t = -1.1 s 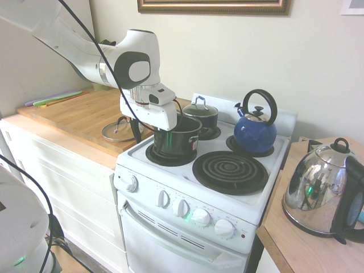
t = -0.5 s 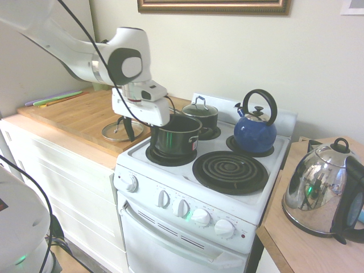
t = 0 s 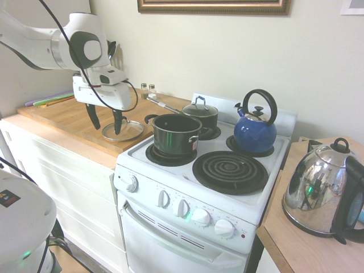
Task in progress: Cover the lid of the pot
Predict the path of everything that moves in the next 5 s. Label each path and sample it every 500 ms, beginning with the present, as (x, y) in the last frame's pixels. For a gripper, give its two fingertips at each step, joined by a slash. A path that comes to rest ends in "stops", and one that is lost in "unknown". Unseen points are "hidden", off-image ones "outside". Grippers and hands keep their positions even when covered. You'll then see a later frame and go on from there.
glass pot lid: (123, 130) (123, 130) (123, 130) (123, 130) (123, 130) (122, 130) (120, 125) (117, 105) (136, 83) (168, 98) (176, 120)
robot gripper: (98, 129)/(117, 134) (100, 123)/(118, 128) (109, 121)/(126, 125) (112, 120)/(128, 124) (114, 123)/(126, 126) (116, 124)/(122, 126) (116, 119)/(120, 121) (114, 99)/(119, 100) (133, 76)/(138, 77) (166, 91)/(171, 92) (174, 113)/(179, 114)

